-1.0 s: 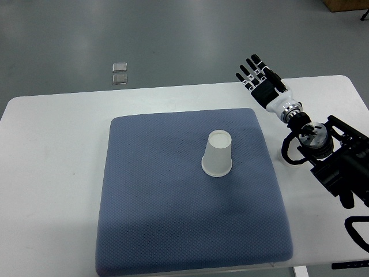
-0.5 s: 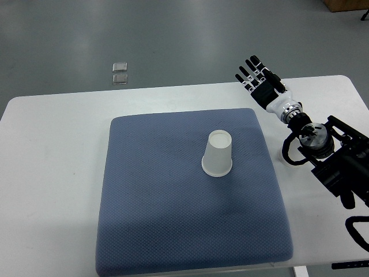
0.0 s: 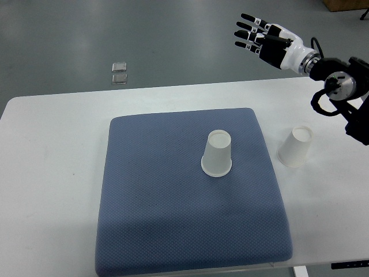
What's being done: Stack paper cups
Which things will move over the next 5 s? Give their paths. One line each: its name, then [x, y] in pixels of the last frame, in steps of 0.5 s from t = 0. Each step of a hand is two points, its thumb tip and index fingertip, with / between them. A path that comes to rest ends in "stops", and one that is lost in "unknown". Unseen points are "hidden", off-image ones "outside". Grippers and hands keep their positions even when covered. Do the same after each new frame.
white paper cup: [296, 147] [296, 147] [296, 147] [296, 147] [296, 147] [296, 147] [296, 147] [299, 137] [306, 111] [303, 79] [249, 84]
black and white robot hand: [257, 36]/[242, 16] [264, 76]/[244, 48] [291, 93]/[265, 67] [318, 111]/[286, 86] [311, 134]/[287, 109] [308, 148]/[288, 122] [308, 151]/[289, 127] [312, 140]/[295, 120] [321, 112]/[302, 93] [321, 77]/[297, 58] [266, 81]/[239, 62]

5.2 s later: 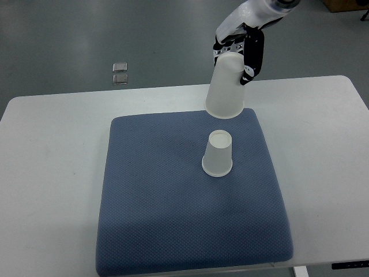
white paper cup: [227, 86] [216, 108] [218, 116] [221, 120] [223, 124] [223, 127] [224, 133] [221, 141] [218, 152] stops
black and white robot hand: [243, 83]/[216, 63] [231, 106]/[205, 87] [232, 114]/[208, 96] [236, 118]/[212, 100] [237, 122]/[214, 104] [237, 125]/[215, 107] [238, 131]/[215, 114] [238, 130]/[214, 112] [238, 95]/[215, 67] [251, 61]/[235, 38] [267, 39]/[253, 27]

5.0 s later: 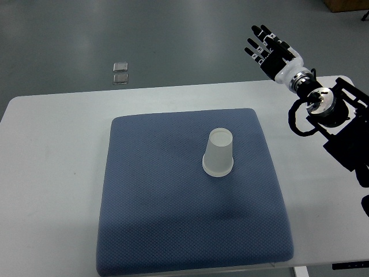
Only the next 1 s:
black and white robot hand: [267, 39]/[253, 27] [269, 58]/[257, 44] [270, 69]/[260, 54]

